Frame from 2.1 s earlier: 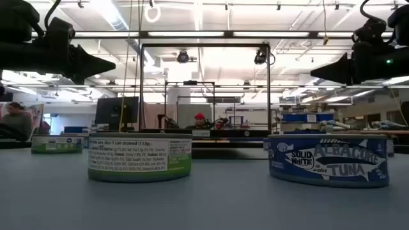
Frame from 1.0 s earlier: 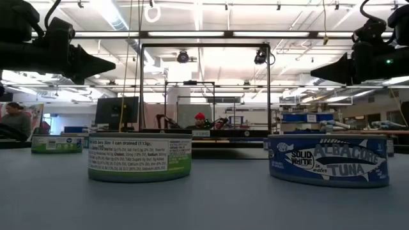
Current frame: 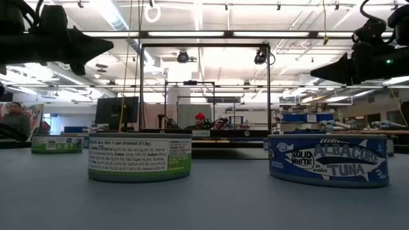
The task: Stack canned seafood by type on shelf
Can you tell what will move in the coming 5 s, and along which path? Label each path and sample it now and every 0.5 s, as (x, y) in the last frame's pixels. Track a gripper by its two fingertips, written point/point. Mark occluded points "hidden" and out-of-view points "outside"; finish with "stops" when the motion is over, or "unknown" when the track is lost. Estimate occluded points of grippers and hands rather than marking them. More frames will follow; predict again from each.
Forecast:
robot's left gripper: (113, 46)/(113, 45) (115, 52)/(115, 51) (120, 52)/(120, 52) (114, 35)/(114, 34) (118, 12)/(117, 11) (109, 23)/(108, 22) (57, 40)/(55, 39) (97, 57)/(94, 57) (115, 99)/(103, 100) (104, 139)/(81, 149) (100, 147)/(98, 148)

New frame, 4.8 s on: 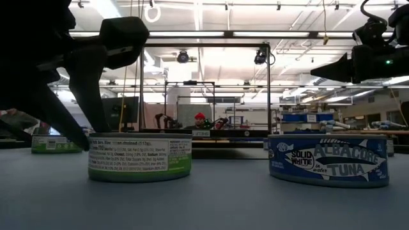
green and white tuna can: (140, 157) (127, 141) (119, 119) (134, 64) (167, 28) (135, 133) (97, 177) (89, 181) (91, 179) (100, 171) (110, 163)
robot's left gripper: (104, 146)/(89, 154) (92, 129)/(91, 129) (103, 68)/(102, 68) outside outside outside (131, 26)/(116, 17) (97, 116)/(69, 121) (105, 118)/(102, 118) (120, 128)/(119, 128) (121, 148)/(121, 148)

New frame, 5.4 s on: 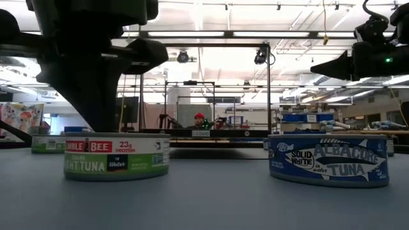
green and white tuna can: (117, 157) (106, 156) (96, 155) (88, 154) (77, 144) (63, 109) (83, 118) (96, 119) (108, 119) (25, 160) (3, 174)
robot's left gripper: (101, 141)/(101, 141) (83, 90)/(81, 90) (67, 118)/(31, 127) (60, 140)/(39, 147) (34, 124)/(34, 124) (62, 42)/(61, 42) (89, 70)/(89, 70) (115, 90)/(111, 88) (144, 82)/(127, 73) (132, 62)/(93, 34) (86, 99)/(61, 90)

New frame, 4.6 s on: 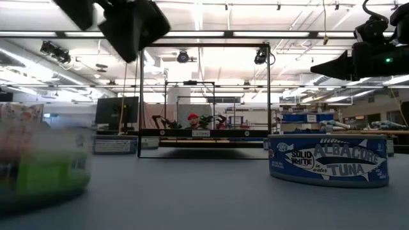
green and white tuna can: (13, 170) (3, 174) (2, 175) (1, 175) (7, 174) (28, 168) (50, 162) (73, 156) (92, 152) (98, 151) (72, 150)
robot's left gripper: (125, 58)/(81, 27) (81, 106)/(64, 99) (65, 114)/(55, 109) (57, 145)/(39, 139) (49, 145)/(48, 145) (76, 122)/(76, 122) (12, 137)/(12, 137) (79, 121)/(78, 122) (82, 115)/(52, 121) (78, 143)/(57, 151) (34, 136)/(34, 136)

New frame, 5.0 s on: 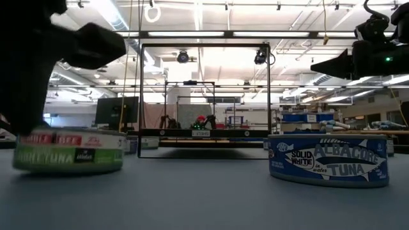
green and white tuna can: (70, 149) (75, 122) (98, 125) (53, 155) (35, 167) (35, 167) (44, 157) (63, 133) (50, 133) (36, 163) (36, 163)
robot's left gripper: (33, 132)/(32, 132) (62, 75)/(62, 75) (89, 84)/(89, 84) (92, 62)/(92, 61) (43, 73)/(12, 72) (2, 134)/outside outside (13, 101)/(13, 101) (81, 71)/(81, 71) (90, 101)/(80, 98) (115, 106)/(115, 105)

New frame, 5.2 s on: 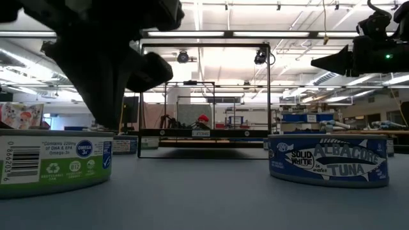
green and white tuna can: (36, 163) (36, 163) (44, 163) (63, 162) (83, 160) (83, 160) (90, 150) (96, 141) (91, 132) (79, 162) (79, 162)
robot's left gripper: (107, 126)/(107, 126) (113, 129)/(113, 129) (93, 141)/(93, 141) (112, 141)/(112, 141) (60, 112)/(58, 111) (44, 121)/outside (52, 144)/(44, 147) (58, 116)/(57, 116) (94, 53)/(94, 53) (89, 29)/(89, 29) (21, 104)/outside

